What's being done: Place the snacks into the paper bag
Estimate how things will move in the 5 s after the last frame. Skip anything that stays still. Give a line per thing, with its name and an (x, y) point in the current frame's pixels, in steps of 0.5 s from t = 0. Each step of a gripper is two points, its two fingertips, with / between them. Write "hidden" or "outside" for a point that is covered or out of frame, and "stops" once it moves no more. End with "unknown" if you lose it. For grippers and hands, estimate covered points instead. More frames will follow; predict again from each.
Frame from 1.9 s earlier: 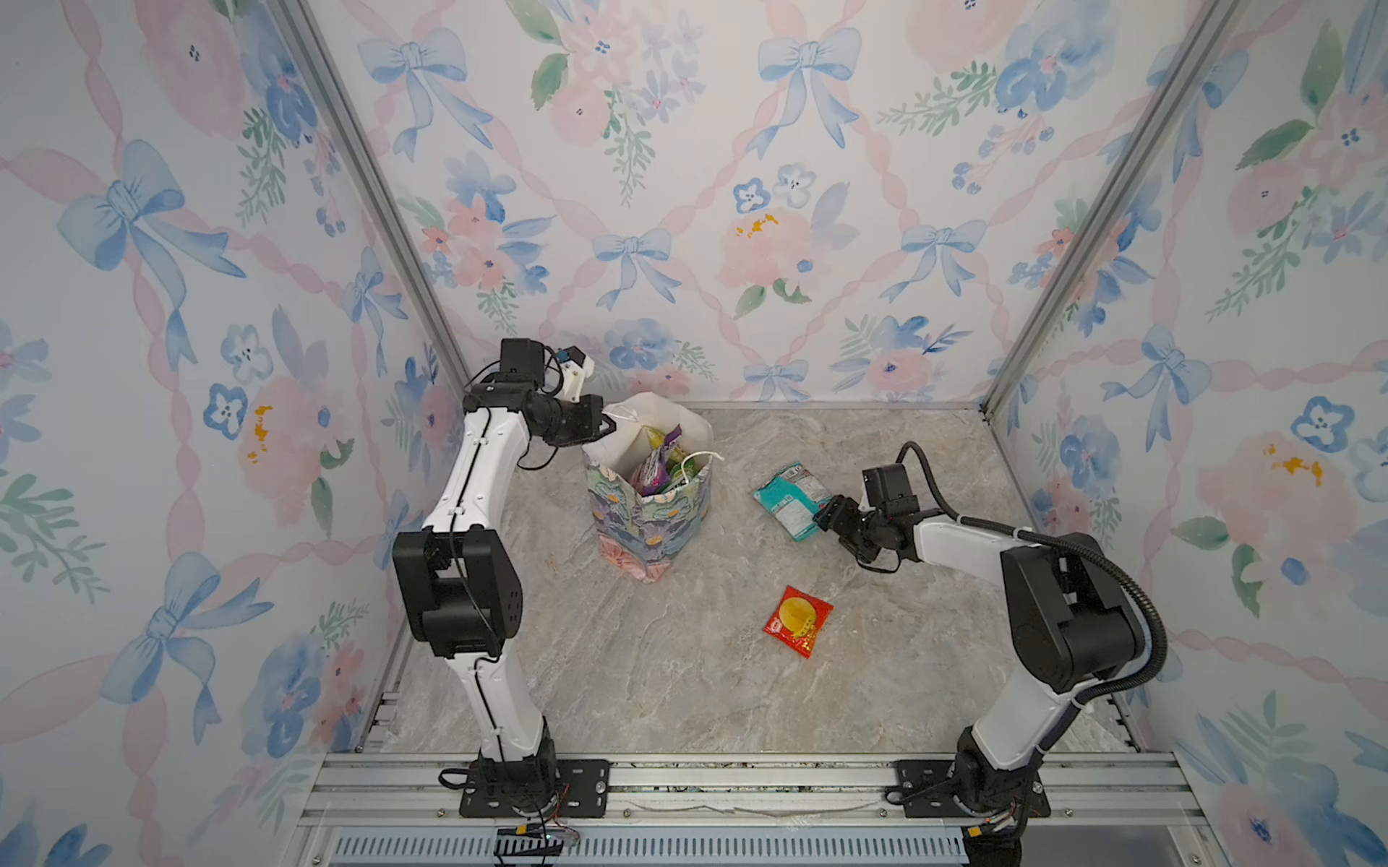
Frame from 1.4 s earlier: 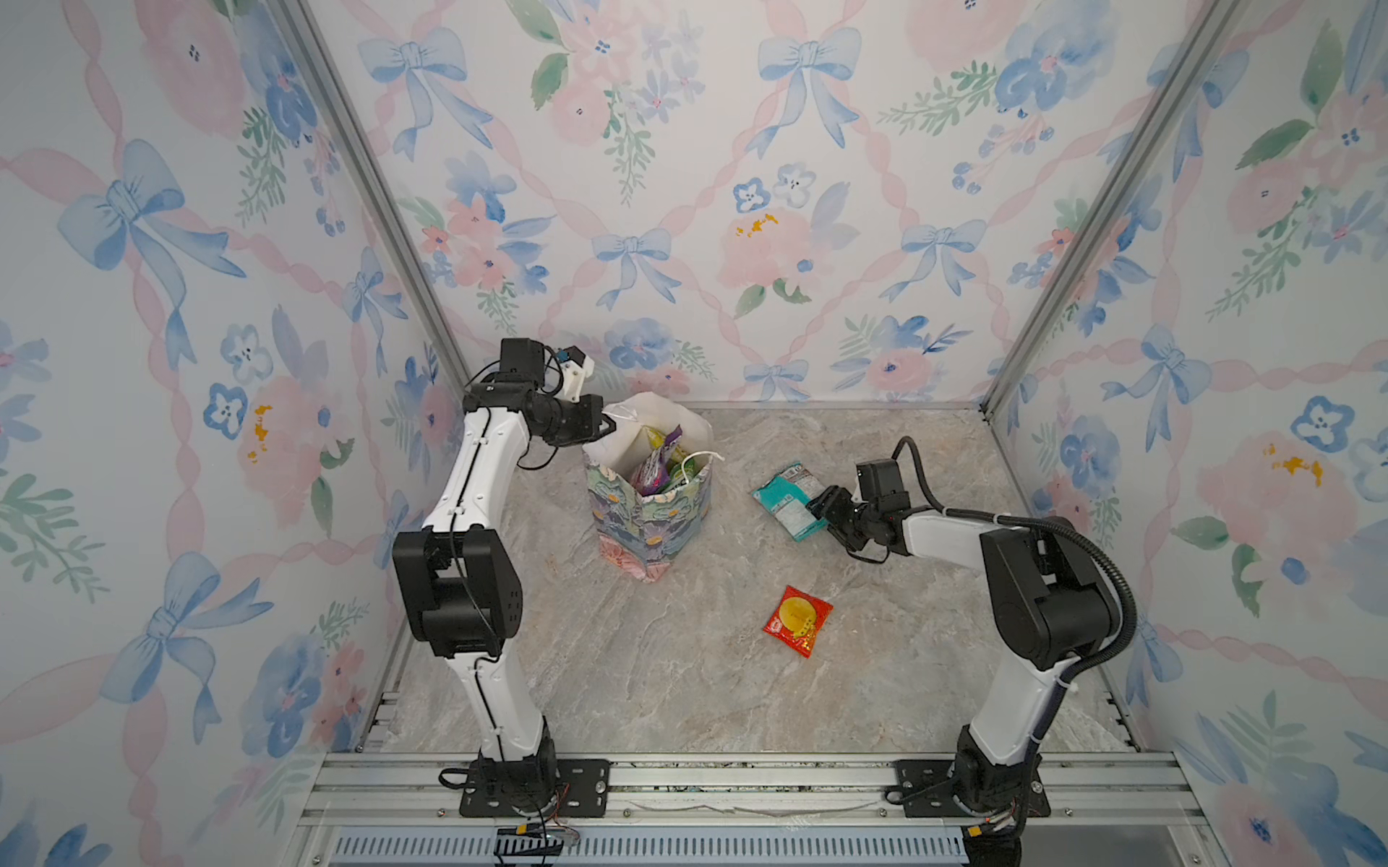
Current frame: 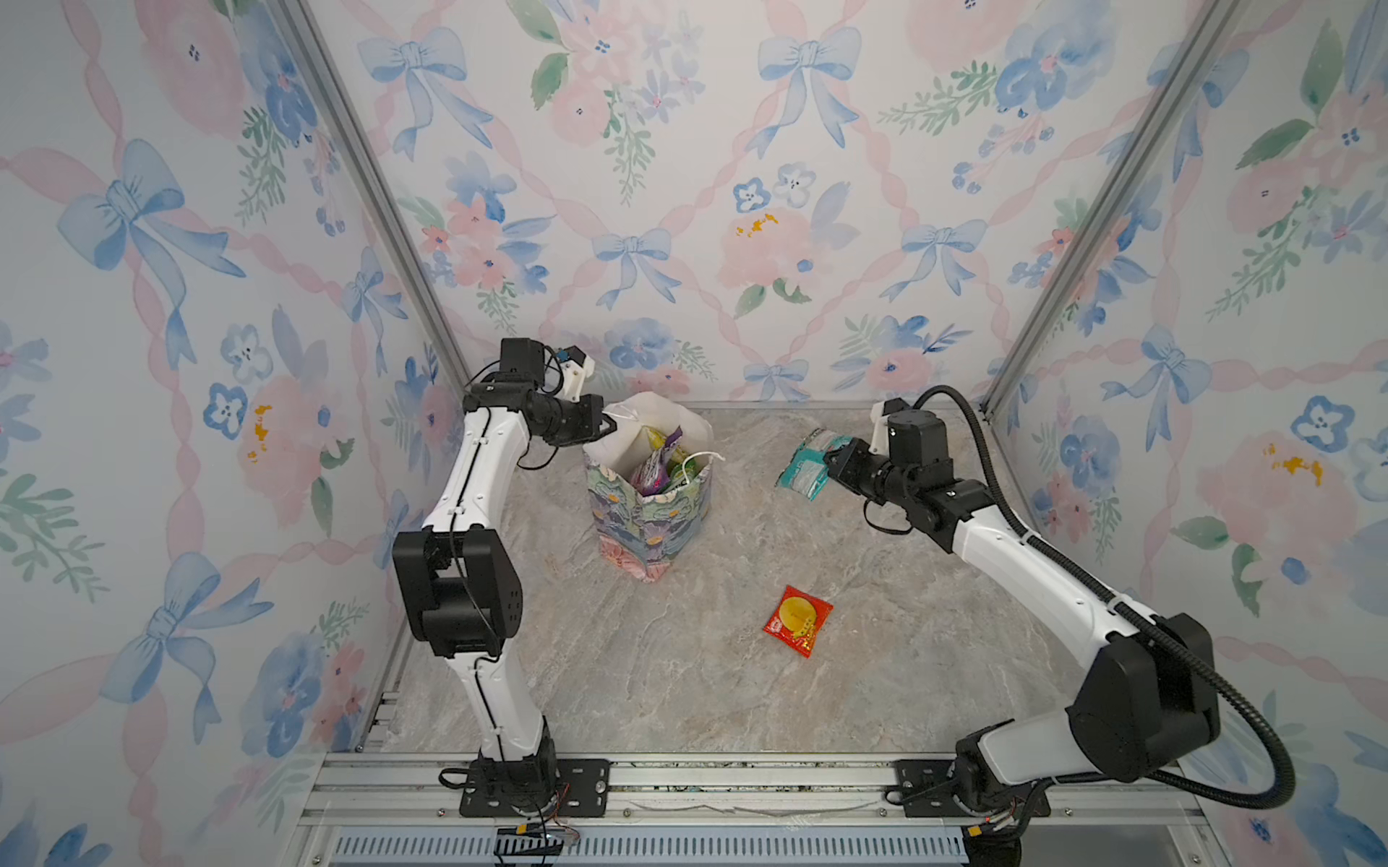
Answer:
teal snack pouch: (815, 462) (807, 436) (776, 394) (721, 376) (675, 408) (659, 435) (648, 452) stops
right gripper: (828, 455)/(824, 462) (819, 424)/(816, 432) (784, 382)/(782, 391) (726, 363)/(724, 372) (677, 388)/(675, 395) (661, 411)/(660, 419) (648, 416)/(649, 433) (642, 407)/(651, 431) (700, 424)/(717, 454) (796, 525)/(792, 555) (809, 581)/(801, 610)

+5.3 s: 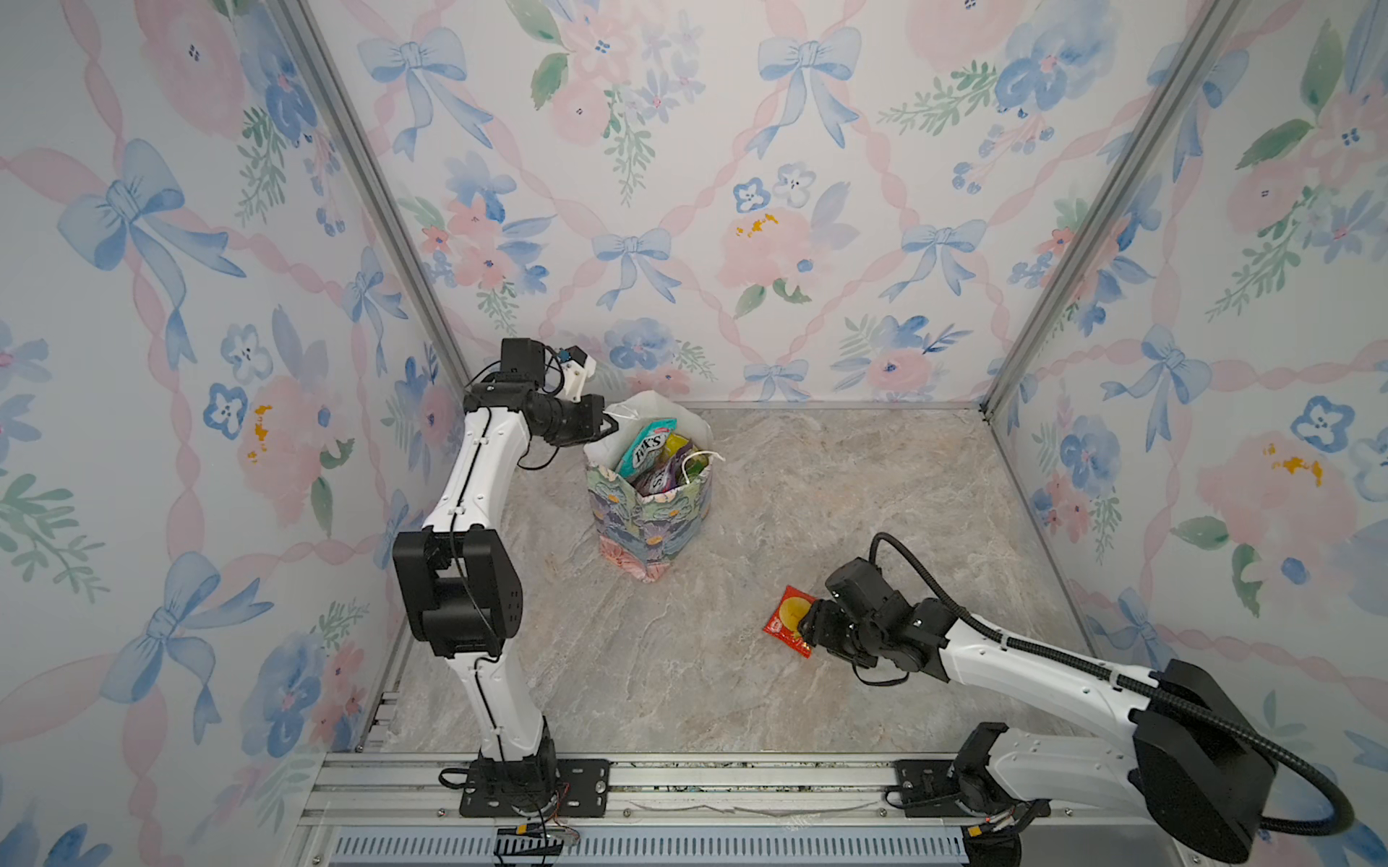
red and yellow snack packet: (798, 620) (798, 620) (794, 618) (795, 610) (796, 602) (791, 545) (783, 469) (746, 393) (695, 409) (663, 450) (656, 463)
right gripper: (809, 607)/(800, 635) (805, 611)/(796, 635) (798, 620)/(792, 631) (798, 611)/(793, 621) (798, 603)/(794, 612) (794, 548)/(790, 556) (788, 475)/(783, 484) (751, 397)/(748, 406) (699, 411)/(697, 420) (665, 433)/(668, 453) (671, 418)/(683, 450)

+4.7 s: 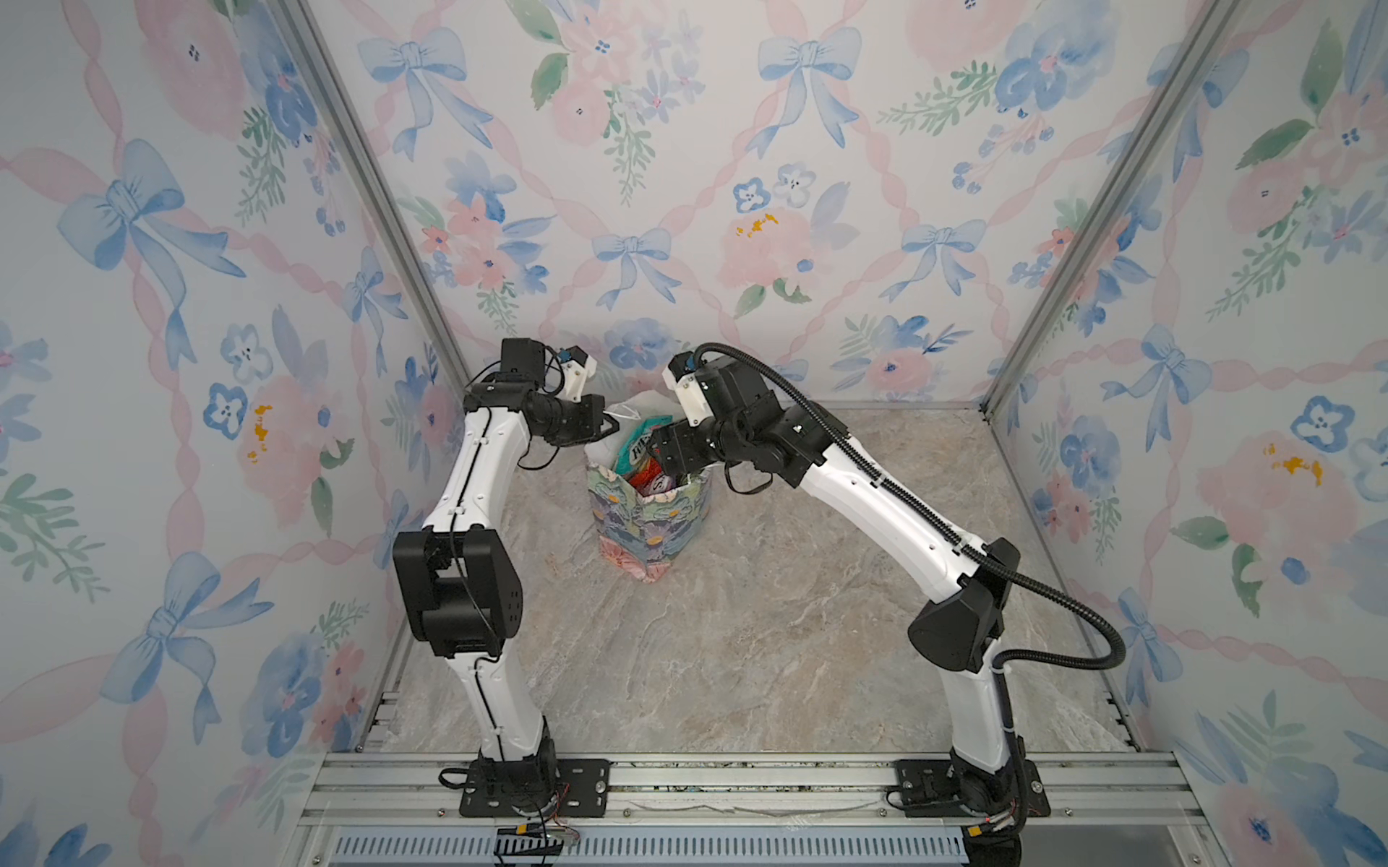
left gripper: (618, 423)/(616, 429) (620, 423)/(618, 429) (631, 414)/(631, 436) (633, 418)/(631, 440) (639, 429)/(638, 454) (643, 437)/(640, 466) (644, 441)/(640, 472) (640, 446)/(638, 481) (627, 462)/(610, 501) (592, 507)/(586, 544) (581, 526)/(570, 560)
right gripper: (655, 433)/(662, 462) (685, 405)/(703, 440) (729, 405)/(744, 442) (753, 401)/(768, 440) (771, 399)/(784, 438) (785, 395)/(799, 436) (791, 394)/(804, 436) (792, 394)/(807, 436) (826, 410)/(837, 449) (887, 513)/(883, 550) (894, 527)/(888, 562)

